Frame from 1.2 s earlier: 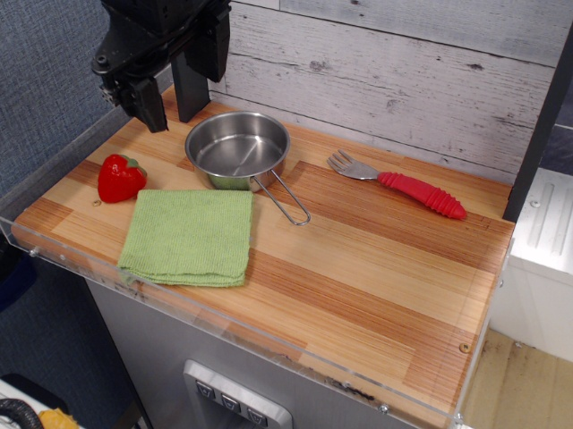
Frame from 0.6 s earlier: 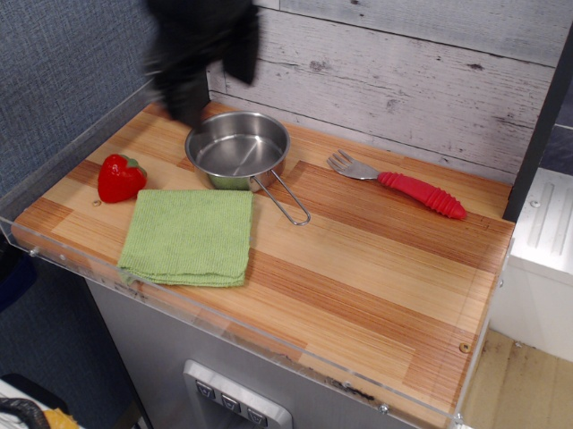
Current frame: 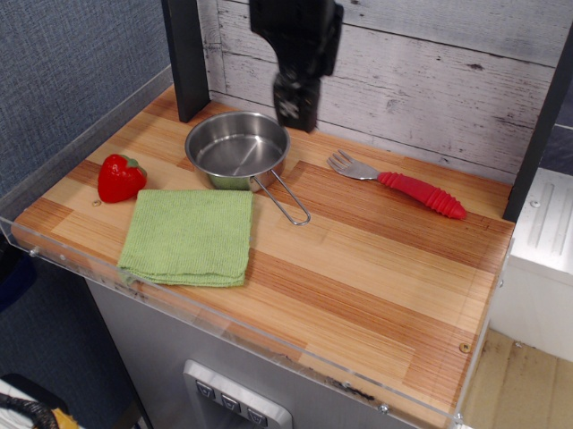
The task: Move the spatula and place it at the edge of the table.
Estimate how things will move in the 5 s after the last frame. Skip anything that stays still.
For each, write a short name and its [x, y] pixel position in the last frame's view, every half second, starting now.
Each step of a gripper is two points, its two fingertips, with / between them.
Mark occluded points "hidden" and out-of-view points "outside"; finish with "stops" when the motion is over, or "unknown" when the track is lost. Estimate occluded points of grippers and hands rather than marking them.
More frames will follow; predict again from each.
red-handled fork: [398, 184] [398, 184] [398, 184] [398, 184] [398, 184] [395, 188] [406, 163] [397, 148] [364, 165] [330, 217] [303, 271]
black robot gripper: [299, 129]/[321, 75] [353, 167]/[374, 120] [388, 188]/[411, 148] [405, 203]/[430, 166] [405, 210]/[428, 181] [408, 212]/[423, 189] [417, 186]/[432, 165] [409, 177]/[427, 153] [377, 202]/[398, 173] [341, 256]/[365, 226] [313, 312]/[340, 282]

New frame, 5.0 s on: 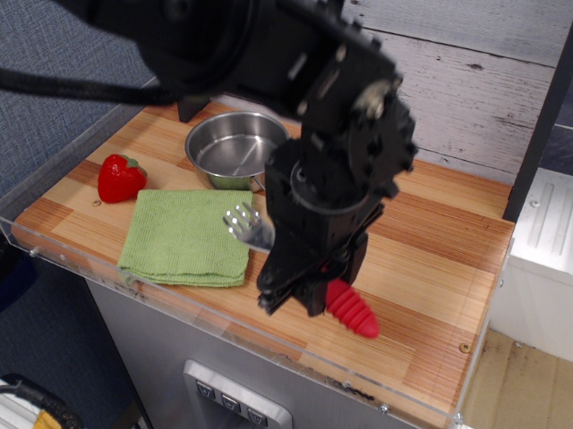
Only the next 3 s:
red-handled fork: [303, 271] [309, 295] [320, 310] [333, 312] stops
black robot gripper: [313, 312]/[340, 282] [322, 334]/[347, 304] [335, 349]/[358, 318] [348, 357]/[376, 320] [340, 350]/[385, 299] [330, 303]/[379, 244] [315, 264]/[365, 199]

